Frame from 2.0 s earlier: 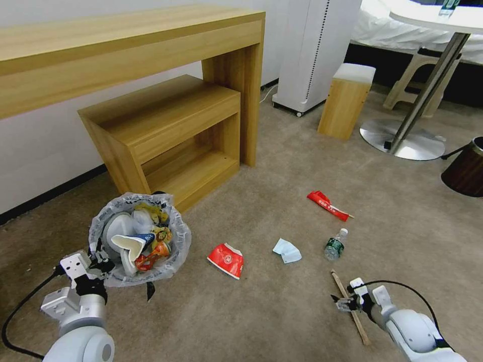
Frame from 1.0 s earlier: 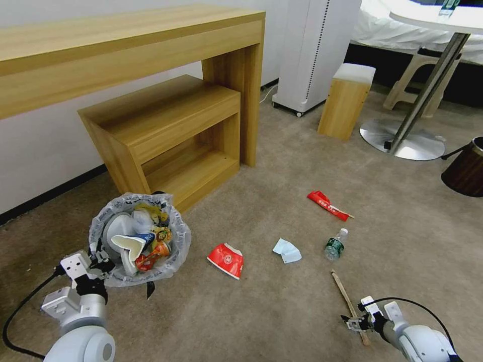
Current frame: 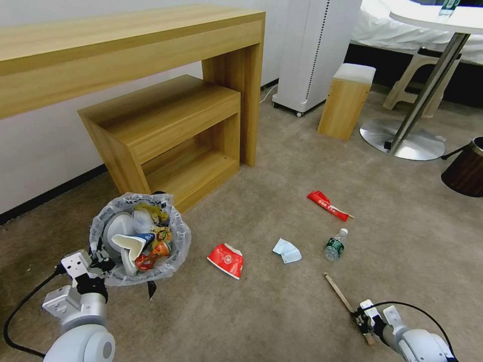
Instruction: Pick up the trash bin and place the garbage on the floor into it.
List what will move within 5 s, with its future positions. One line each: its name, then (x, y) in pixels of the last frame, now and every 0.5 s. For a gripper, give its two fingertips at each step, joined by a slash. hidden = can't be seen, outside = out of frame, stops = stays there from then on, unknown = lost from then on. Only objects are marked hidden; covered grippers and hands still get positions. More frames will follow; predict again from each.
trash bin with plastic liner: (140, 239) (168, 251) (198, 262) (214, 263) (218, 261) (212, 258) (192, 249) (147, 246) (118, 245) (116, 244) (121, 249)
chopsticks in brown paper sleeve: (349, 308) (326, 233) (292, 170) (246, 192) (227, 212) (223, 225) (207, 224) (163, 218) (133, 215) (132, 214) (138, 220)
flattened red paper cup: (226, 260) (226, 260) hidden hidden hidden hidden (226, 260) (226, 260) (226, 260) (226, 262) (226, 289)
light blue face mask: (287, 251) (287, 251) (287, 251) (287, 251) (287, 251) (287, 251) (287, 251) (287, 251) (287, 251) (287, 252) (292, 276)
plastic water bottle with green label: (335, 246) (335, 246) (335, 246) (335, 246) (335, 246) (335, 246) (335, 246) (335, 246) (335, 246) (335, 247) (344, 270)
robot's left gripper: (100, 241)/(100, 241) (114, 247)/(114, 247) (164, 261)/(164, 260) (179, 259)/(180, 259) (183, 256)/(184, 256) (179, 254)/(180, 254) (152, 246)/(153, 246) (92, 251)/(93, 251) (75, 249)/(76, 249) (73, 249)/(73, 249) (77, 252)/(78, 252)
robot's right gripper: (354, 314)/(353, 314) (326, 247)/(326, 247) (285, 186)/(285, 186) (243, 202)/(243, 202) (225, 226)/(225, 226) (237, 227)/(230, 236) (280, 202)/(258, 218) (363, 196)/(331, 199) (397, 207)/(360, 208) (391, 209)/(355, 209) (390, 210)/(354, 211)

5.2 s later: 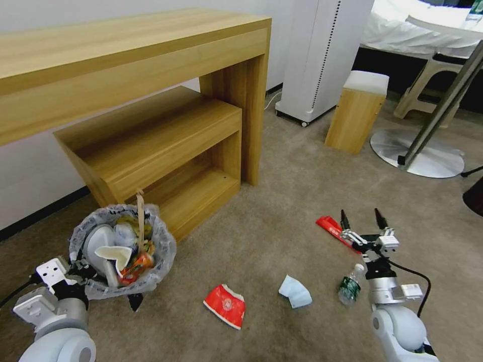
trash bin with plastic liner: (123, 251) (124, 252) (123, 278) (127, 281) (131, 281) (134, 281) (138, 280) (151, 280) (163, 280) (172, 280) (168, 275)
chopsticks in brown paper sleeve: (141, 223) (142, 225) (140, 249) (141, 249) (145, 250) (148, 249) (153, 249) (165, 250) (177, 251) (186, 251) (181, 245)
flattened red paper cup: (226, 305) (226, 305) (226, 305) (226, 305) (226, 303) (227, 301) (225, 296) (213, 280) (201, 263) (189, 251) (177, 252)
robot's left gripper: (80, 253)/(80, 252) (82, 258)/(83, 258) (77, 280)/(78, 280) (87, 286)/(87, 286) (89, 284)/(89, 284) (92, 281)/(92, 281) (96, 282)/(96, 282) (99, 282)/(99, 282) (118, 285)/(119, 285) (143, 279)/(144, 279) (155, 278)/(156, 278)
robot's right gripper: (376, 211)/(343, 212) (345, 218)/(315, 222) (328, 223)/(300, 233) (269, 244)/(249, 260) (249, 273)/(235, 294) (243, 280)/(233, 296) (239, 285)/(236, 290) (241, 283)/(241, 283) (240, 231)/(240, 232) (203, 251)/(203, 251) (210, 250)/(207, 259)

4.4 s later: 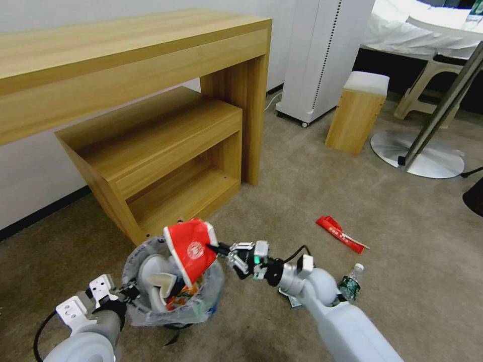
trash bin with plastic liner: (173, 281) (169, 276) (164, 270) (160, 265) (149, 262) (150, 261) (151, 261) (152, 260) stops
chopsticks in brown paper sleeve: (187, 252) (182, 246) (178, 240) (173, 235) (162, 232) (163, 231) (165, 230) (166, 228) stops
flattened red paper cup: (191, 250) (180, 252) (168, 253) (157, 255) (146, 252) (148, 252) (149, 251) (151, 251) stops
light blue face mask: (295, 291) (295, 291) (295, 291) (295, 291) (295, 291) (295, 291) (295, 291) (295, 291) (295, 291) (295, 291) (291, 282)
robot's left gripper: (137, 280)/(137, 280) (156, 278)/(156, 278) (142, 273)/(142, 273) (120, 267)/(120, 267) (108, 265)/(109, 265) (107, 261)/(108, 260) (110, 265)/(110, 265) (111, 264)/(111, 264) stops
robot's right gripper: (206, 248)/(206, 248) (208, 250)/(207, 255) (239, 223)/(228, 244) (372, 185)/(336, 190) (424, 194)/(383, 193) (419, 204)/(378, 202) (353, 246)/(324, 247) (324, 281)/(300, 290) (314, 286)/(296, 303) (310, 289)/(299, 299) (303, 286)/(301, 287)

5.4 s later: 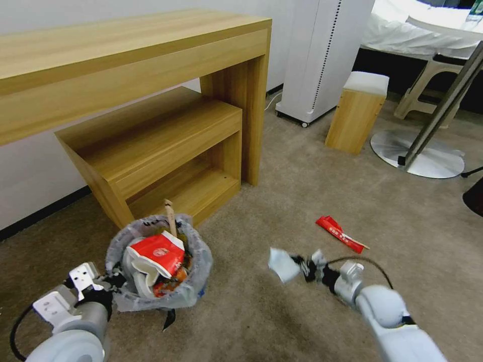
trash bin with plastic liner: (159, 263) (188, 275) (224, 275) (204, 269) (183, 264) (187, 266) (192, 267) (196, 273) (202, 272) (199, 270) (200, 268)
chopsticks in brown paper sleeve: (174, 232) (201, 245) (237, 240) (217, 238) (198, 235) (201, 237) (206, 239) (215, 244) (221, 247) (216, 241) (216, 241)
flattened red paper cup: (158, 253) (186, 265) (221, 267) (201, 261) (181, 255) (184, 257) (189, 259) (194, 266) (199, 267) (196, 264) (198, 263)
light blue face mask: (285, 265) (251, 213) (220, 247) (269, 216) (317, 186) (298, 194) (246, 210) (200, 232) (197, 258) stops
robot's left gripper: (117, 265)/(118, 264) (151, 275)/(152, 275) (184, 269)/(184, 269) (173, 267)/(174, 267) (145, 263)/(146, 263) (149, 265)/(149, 265) (151, 265)/(152, 264) (157, 267)/(157, 267) (162, 264)/(163, 264) stops
robot's right gripper: (292, 261)/(292, 261) (263, 207)/(263, 208) (236, 236)/(236, 236) (246, 233)/(241, 245) (338, 181)/(309, 189) (322, 183)/(292, 195) (258, 182)/(235, 202) (211, 211)/(190, 232) (214, 219)/(195, 245) (236, 220)/(217, 246) (250, 209)/(231, 238)

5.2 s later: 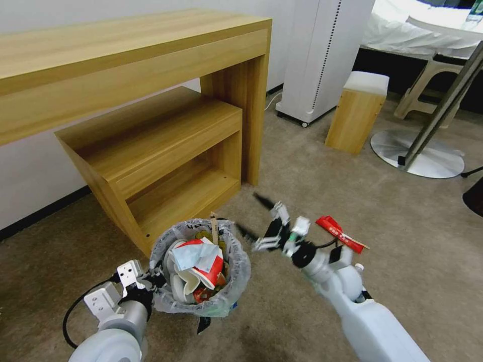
trash bin with plastic liner: (200, 268) (177, 261) (170, 254) (170, 253) (172, 254) (172, 255) (173, 256) (173, 257) (171, 257) (174, 257) (176, 258)
chopsticks in brown paper sleeve: (216, 241) (194, 239) (187, 234) (187, 234) (190, 234) (190, 235) (191, 236) (191, 237) (189, 238) (192, 238) (194, 239)
flattened red paper cup: (198, 262) (176, 256) (168, 251) (168, 251) (171, 251) (171, 252) (172, 253) (172, 254) (171, 254) (173, 254) (176, 255)
light blue face mask: (195, 257) (174, 250) (167, 244) (167, 244) (170, 245) (171, 246) (172, 247) (173, 248) (171, 250) (174, 250) (177, 250)
plastic water bottle with green label: (350, 285) (350, 285) (350, 285) (346, 282) (331, 276) (334, 285) (337, 294) (339, 302) stops
robot's left gripper: (159, 264)/(159, 264) (138, 256)/(139, 256) (130, 250)/(131, 250) (130, 251)/(130, 251) (132, 250)/(133, 250) (131, 251)/(131, 251) (131, 251)/(131, 251) (132, 254)/(133, 253) (131, 254)/(132, 254) (135, 255)/(135, 255) (139, 255)/(139, 255)
robot's right gripper: (265, 183)/(246, 211) (420, 183)/(378, 180) (464, 199)/(412, 195) (450, 199)/(401, 196) (446, 196)/(398, 194) (441, 196)/(395, 193) (441, 196)/(394, 193) (398, 238)/(360, 235) (374, 290)/(343, 288) (349, 295)/(322, 291) (353, 304)/(327, 301)

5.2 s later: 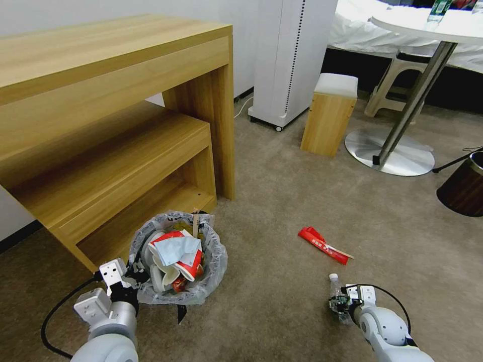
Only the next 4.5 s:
trash bin with plastic liner: (177, 258) (186, 270) (229, 288) (235, 288) (231, 283) (226, 279) (209, 271) (200, 266) (198, 265) (213, 284)
chopsticks in brown paper sleeve: (195, 239) (202, 250) (243, 267) (249, 266) (245, 261) (241, 257) (226, 251) (217, 247) (214, 246) (229, 261)
flattened red paper cup: (177, 255) (184, 266) (226, 283) (232, 283) (226, 279) (221, 275) (204, 268) (195, 264) (193, 263) (208, 281)
light blue face mask: (178, 250) (185, 262) (226, 278) (232, 278) (226, 275) (221, 271) (204, 263) (195, 259) (194, 259) (208, 276)
plastic water bottle with green label: (340, 300) (317, 252) (278, 215) (261, 221) (250, 238) (240, 254) (224, 252) (216, 248) (214, 247) (228, 265)
robot's left gripper: (139, 255)/(139, 255) (146, 264)/(146, 264) (190, 281)/(190, 281) (209, 277)/(210, 277) (198, 273)/(198, 273) (189, 271)/(189, 271) (172, 264)/(173, 264) (161, 257)/(162, 257) (159, 259)/(159, 259) (175, 275)/(176, 275)
robot's right gripper: (351, 302)/(330, 301) (313, 249)/(309, 250) (277, 200)/(276, 202) (238, 245)/(236, 248) (257, 246)/(248, 267) (300, 204)/(276, 223) (417, 187)/(377, 189) (436, 200)/(393, 200) (431, 199)/(390, 199) (426, 198)/(386, 198)

